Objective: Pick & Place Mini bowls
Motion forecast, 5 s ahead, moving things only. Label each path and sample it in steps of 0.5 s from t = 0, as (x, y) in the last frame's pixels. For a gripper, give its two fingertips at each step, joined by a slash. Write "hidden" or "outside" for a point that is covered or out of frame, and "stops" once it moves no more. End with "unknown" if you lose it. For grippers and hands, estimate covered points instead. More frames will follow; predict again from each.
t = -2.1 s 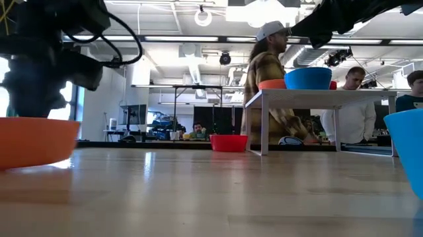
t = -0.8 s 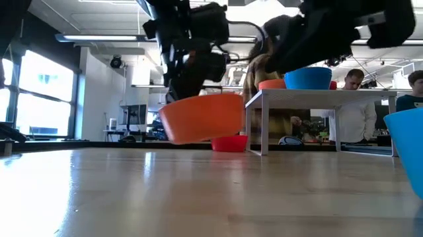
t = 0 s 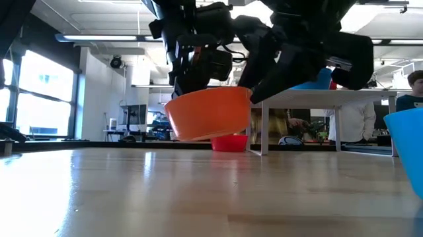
orange mini bowl: (208, 113) (213, 104) (226, 105) (233, 102) (233, 66) (242, 47) (269, 63) (277, 75) (276, 80) (276, 84) (276, 84)
robot's left gripper: (199, 125)/(199, 125) (207, 121)/(207, 121) (218, 108)/(219, 100) (213, 77)/(214, 70) (188, 72)/(188, 69) (189, 66)/(189, 66) (189, 66)/(189, 66) (189, 66)/(189, 66) (189, 66)/(189, 66) (189, 66)/(189, 66) (178, 68)/(178, 68)
robot's right gripper: (250, 101)/(239, 94) (251, 98)/(250, 98) (256, 103)/(256, 103) (261, 100)/(261, 100) (248, 57)/(248, 57) (244, 28)/(244, 28) (270, 55)/(270, 55) (274, 71)/(274, 71) (275, 74)/(275, 74) (275, 74)/(275, 75) (247, 69)/(247, 69)

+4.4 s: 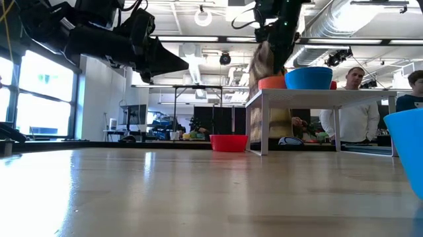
red mini bowl: (229, 143) (229, 143) (229, 143) (229, 143) (229, 143) (227, 143) (217, 138) (206, 131) (210, 128) (230, 141) (290, 144)
robot's left gripper: (189, 66)/(189, 66) (180, 66)/(180, 66) (177, 71)/(177, 71) (177, 70)/(177, 70) (177, 70)/(177, 70) (177, 70)/(177, 69) (177, 70)/(177, 69) (177, 70)/(177, 70) (176, 61)/(176, 61) (176, 67)/(176, 67) (176, 65)/(176, 65)
robot's right gripper: (275, 74)/(275, 75) (256, 66)/(256, 66) (218, 90)/(219, 90) (206, 114)/(210, 115) (208, 132)/(213, 132) (209, 137)/(212, 136) (210, 140)/(210, 140) (198, 127)/(198, 127) (203, 124)/(203, 124) (227, 139)/(227, 139) (300, 131)/(300, 131)

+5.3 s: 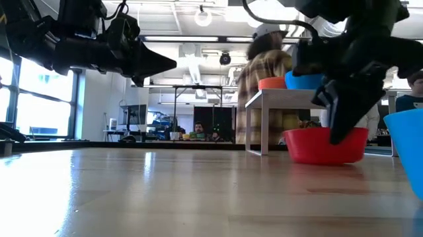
red mini bowl: (326, 145) (331, 148) (331, 148) (336, 148) (340, 147) (344, 147) (346, 148) (344, 136) (320, 70) (289, 21) (306, 54)
robot's right gripper: (333, 144)/(332, 144) (333, 95)/(336, 102) (346, 137)/(355, 143) (349, 140)/(350, 140) (343, 117)/(344, 118) (339, 116)/(341, 119) (312, 129)/(310, 132) (317, 149)/(317, 149) (297, 77)/(297, 77) (289, 27)/(289, 27) (314, 59)/(314, 59)

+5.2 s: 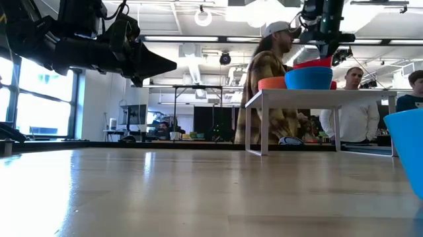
red mini bowl: (313, 68) (315, 74) (317, 76) (321, 80) (321, 82) stops
robot's left gripper: (177, 66)/(177, 66) (177, 67)/(177, 67) (177, 67)/(177, 67) (177, 67)/(177, 67) (177, 67)/(177, 66) (177, 67)/(177, 66) (177, 66)/(177, 65) (176, 63)/(176, 63) (166, 61)/(166, 61) (144, 49)/(144, 49) (127, 53)/(127, 53)
robot's right gripper: (322, 66)/(322, 66) (324, 75)/(324, 75) (325, 77)/(326, 77) (328, 84)/(329, 84) (325, 87)/(327, 87) (321, 72)/(324, 73) (301, 55)/(301, 55) (299, 24)/(299, 24) (301, 14)/(301, 15) (318, 20)/(317, 21) (410, 51)/(387, 67)

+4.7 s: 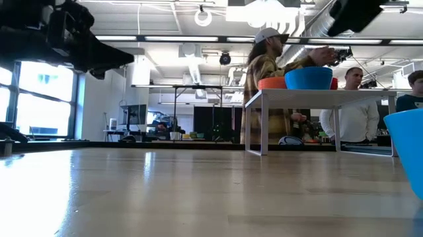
blue mini bowl: (415, 152) (415, 152) (406, 155) (377, 153) (354, 150) (353, 150) (350, 150) (351, 149) (321, 73) (304, 31) (306, 48)
robot's left gripper: (135, 56)/(135, 56) (127, 55)/(127, 55) (126, 57)/(126, 57) (126, 57)/(126, 57) (126, 58)/(126, 58) (126, 61)/(126, 61) (121, 65)/(121, 65) (106, 60)/(106, 60) (113, 67)/(113, 67) stops
robot's right gripper: (334, 28)/(330, 33) outside/(416, 100) outside (381, 112)/(381, 113) (361, 83)/(358, 89) (356, 130)/(343, 129) (363, 156)/(362, 155) (373, 156)/(372, 156) (333, 63)/(333, 63) (299, 22)/(299, 22) (304, 52)/(304, 52)

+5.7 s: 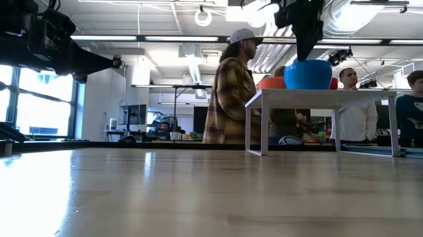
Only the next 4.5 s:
robot's right gripper: (300, 63)/(301, 64) (289, 43)/(288, 44) (286, 38)/(286, 38) (307, 53)/(307, 53) (319, 65)/(319, 65) (321, 69)/(321, 69) stops

